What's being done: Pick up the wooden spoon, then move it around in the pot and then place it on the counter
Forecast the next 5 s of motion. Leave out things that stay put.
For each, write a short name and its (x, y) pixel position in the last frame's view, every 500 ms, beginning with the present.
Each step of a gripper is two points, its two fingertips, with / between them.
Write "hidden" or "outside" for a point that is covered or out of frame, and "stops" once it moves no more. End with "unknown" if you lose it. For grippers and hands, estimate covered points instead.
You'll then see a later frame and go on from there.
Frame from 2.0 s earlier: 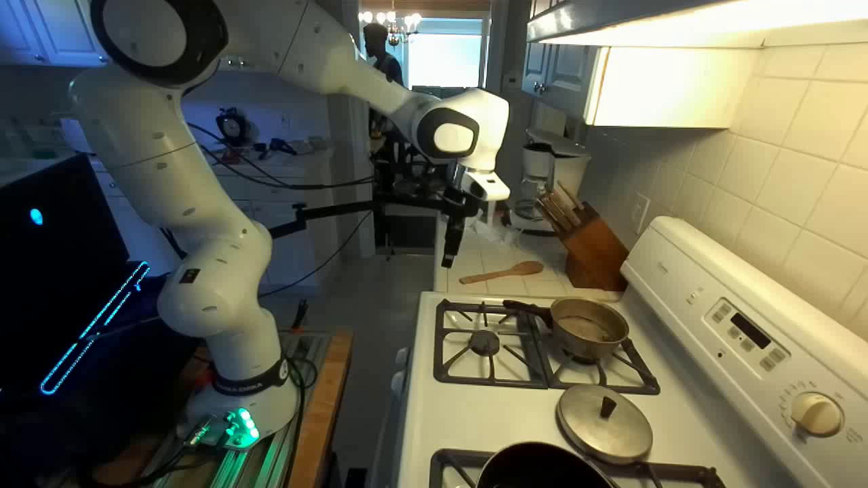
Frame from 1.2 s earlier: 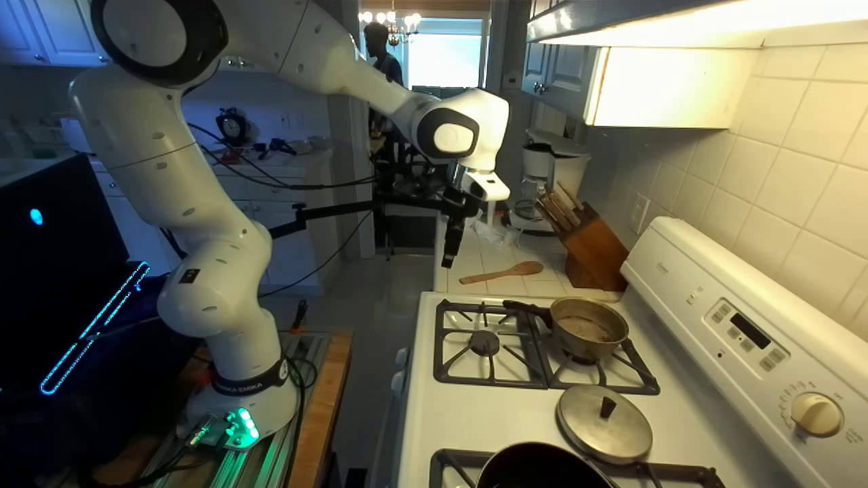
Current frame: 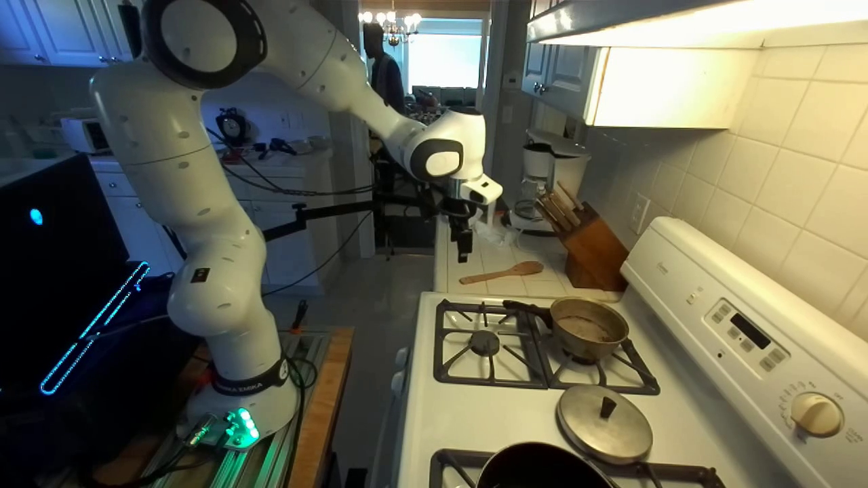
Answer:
gripper: (461, 261)/(455, 242) (477, 263)/(466, 244) (481, 266)/(471, 247) (479, 263)/(469, 244) (489, 265)/(475, 247) (488, 270)/(472, 253) (487, 268)/(471, 252) (488, 268)/(472, 252) (497, 269)/(481, 253) (494, 274)/(477, 259) (491, 275)/(478, 265)

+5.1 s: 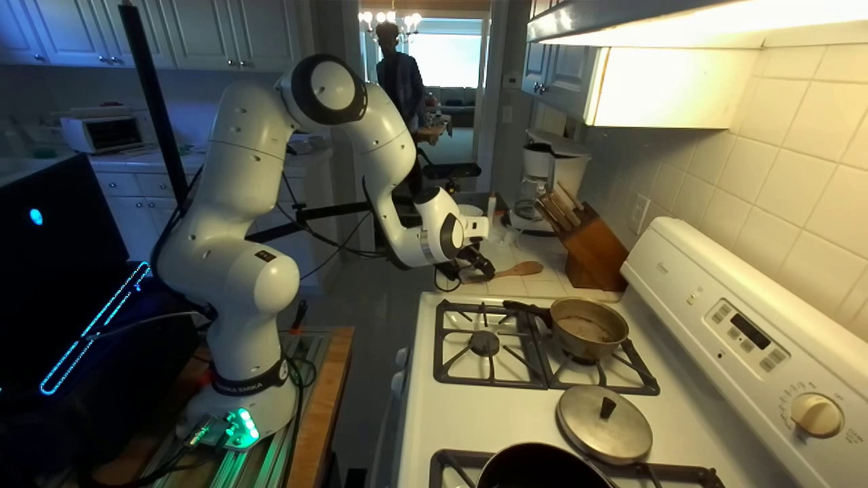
wooden spoon: (507, 272) (507, 272) (503, 268) (510, 266) (529, 264) (555, 262) (571, 284) (573, 306) (580, 318) (585, 333) (574, 387)
gripper: (491, 276)/(478, 266) (490, 278)/(481, 270) (488, 275)/(483, 271) (495, 270)/(490, 266) (504, 266)/(500, 261) (533, 261)/(529, 255) (540, 279)/(538, 273) (537, 293)/(537, 287) (531, 304)/(533, 297) (536, 312)/(539, 306) (539, 372)/(546, 365)

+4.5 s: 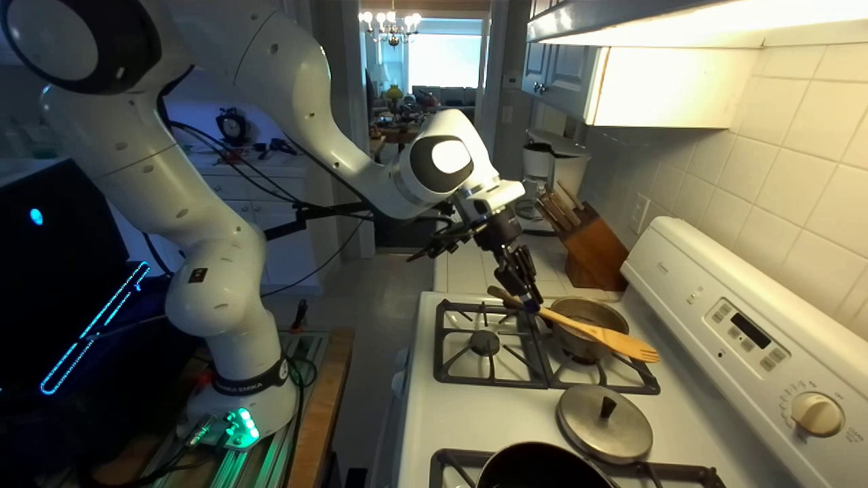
wooden spoon: (586, 329) (575, 383) (564, 436) (527, 440) (492, 443) (471, 448) (475, 450) (495, 446) (505, 445) (511, 437) (491, 442)
gripper: (535, 310)/(538, 304) (540, 368)/(547, 361) (516, 396)/(523, 388) (484, 397)/(491, 390) (459, 406)/(465, 400) (446, 418)/(453, 412) (455, 425)/(461, 418) (474, 421)/(480, 414) (496, 422)/(502, 414) (497, 409)/(501, 401) (477, 419)/(484, 410)

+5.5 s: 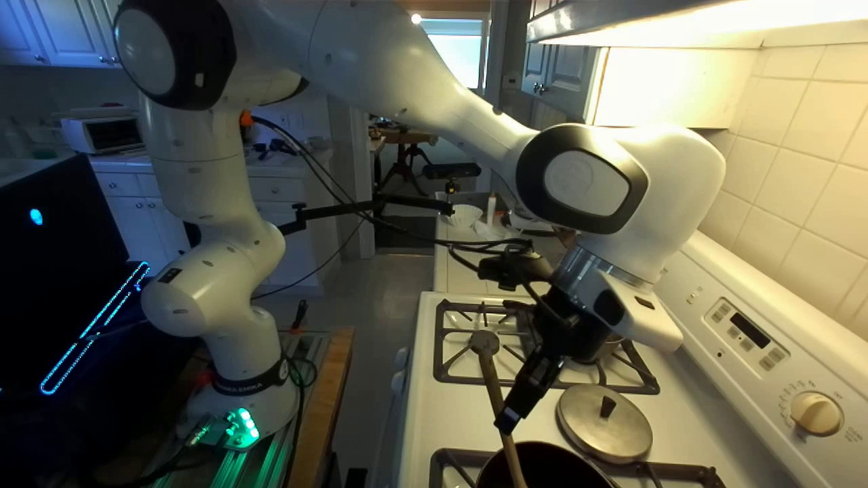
wooden spoon: (510, 449) (504, 445) (498, 442) (493, 440) (502, 446) (540, 446) (549, 434) (520, 437) (501, 441) (507, 445) (548, 443)
gripper: (500, 428)/(507, 418) (534, 423)/(538, 413) (514, 415)/(516, 405) (482, 415)/(486, 403) (492, 434)/(497, 421) (541, 442)/(543, 429) (553, 428)/(554, 417) (519, 417)/(520, 406) (486, 415)/(488, 403) (502, 439)/(505, 425) (550, 443)/(550, 430)

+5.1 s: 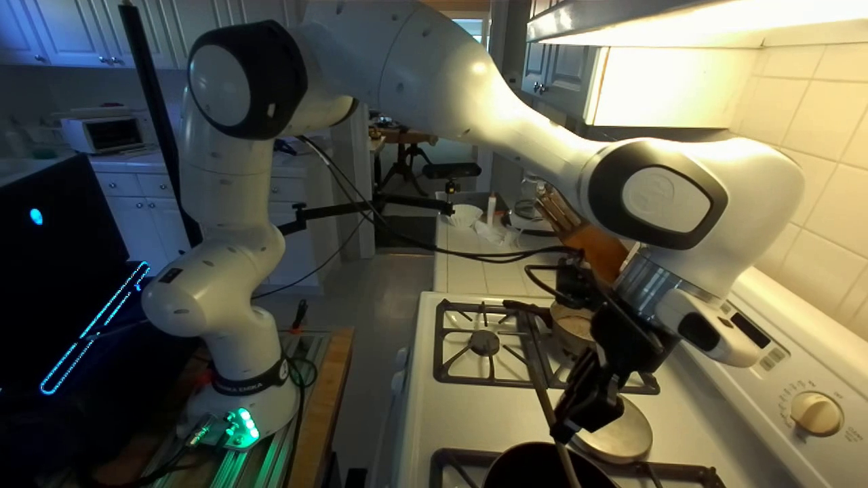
wooden spoon: (559, 442) (547, 437) (508, 440) (501, 449) (540, 452) (551, 437) (523, 441) (528, 462) (538, 461) (523, 451) (528, 403)
gripper: (555, 437)/(555, 424) (541, 420)/(541, 408) (498, 413)/(499, 399) (493, 438)/(496, 423) (537, 442)/(538, 428) (543, 419)/(543, 406) (514, 423)/(515, 409) (515, 451)/(520, 437) (514, 443)/(520, 428) (475, 417)/(482, 402) (469, 395)/(475, 380)

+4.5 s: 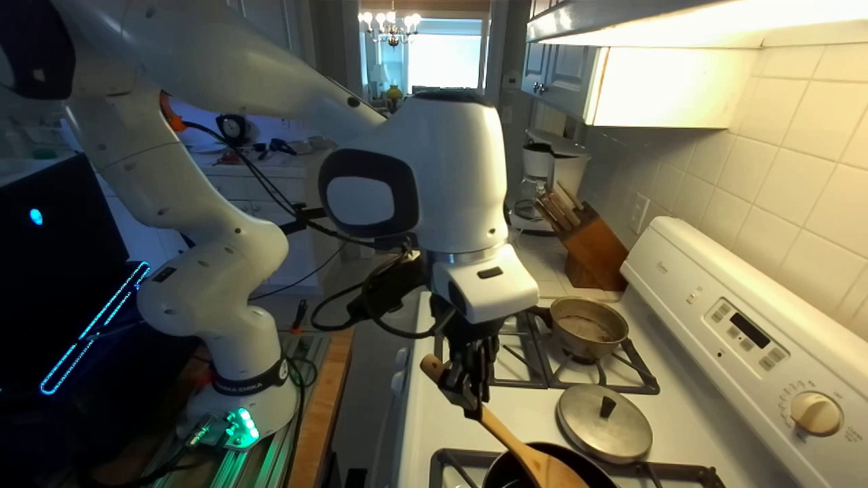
wooden spoon: (522, 450) (528, 399) (525, 347) (507, 293) (490, 239) (482, 222) (476, 218) (458, 212) (463, 223) (465, 229) (465, 235)
gripper: (473, 416)/(480, 401) (469, 392)/(475, 377) (486, 310)/(485, 299) (478, 246)/(473, 239) (462, 224)/(456, 220) (459, 223)/(454, 219) (452, 217)/(446, 214) (436, 211)/(431, 207) (443, 221)/(438, 217) (447, 229)/(442, 226) (446, 237)/(441, 233)

